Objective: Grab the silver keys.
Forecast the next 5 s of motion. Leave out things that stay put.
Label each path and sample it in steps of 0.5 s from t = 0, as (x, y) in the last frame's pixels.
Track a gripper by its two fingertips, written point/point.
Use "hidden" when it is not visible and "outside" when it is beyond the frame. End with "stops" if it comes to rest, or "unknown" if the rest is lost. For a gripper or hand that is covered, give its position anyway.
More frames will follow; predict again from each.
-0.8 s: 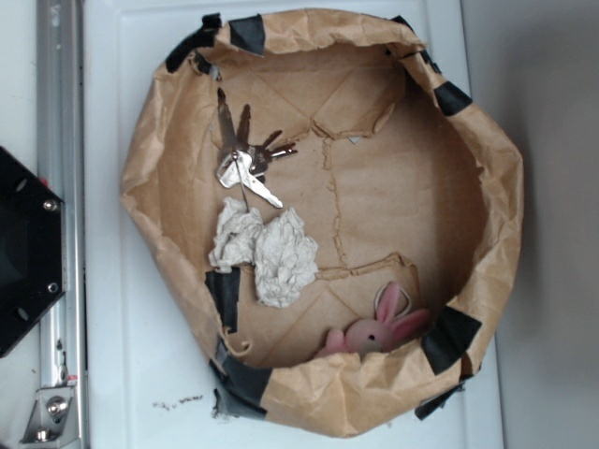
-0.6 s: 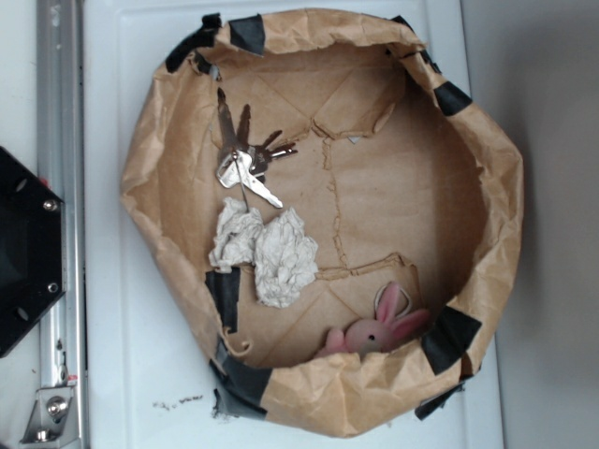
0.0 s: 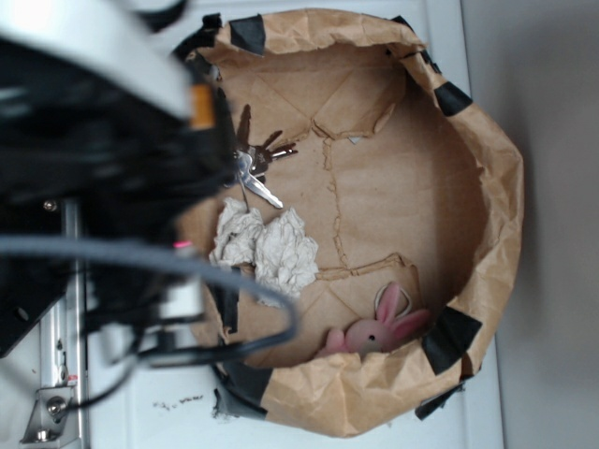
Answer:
robot's right gripper: (102, 147)/(119, 283) (283, 75)/(256, 192) (276, 55)/(228, 152) (266, 82)/(226, 174) (276, 112)/(239, 201) (285, 124)/(250, 210) (287, 125)/(250, 211) (307, 134)/(246, 199) (285, 134)/(219, 188) (273, 144)/(202, 194) (271, 147)/(202, 196)

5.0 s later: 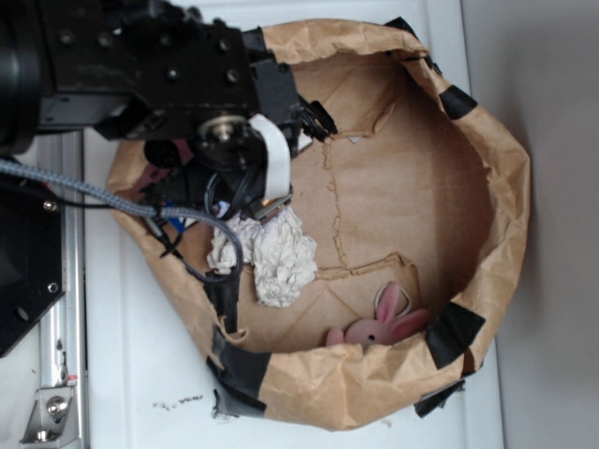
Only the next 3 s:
crumpled white paper: (266, 251) (269, 251) (271, 252) (272, 252) (281, 250) (291, 248) (294, 244)
robot's right gripper: (271, 147)/(202, 196) (273, 161)/(217, 203) (258, 176)/(235, 194) (256, 180)/(238, 193) (261, 176)/(244, 191) (329, 161)/(317, 186) (294, 157)/(280, 182)

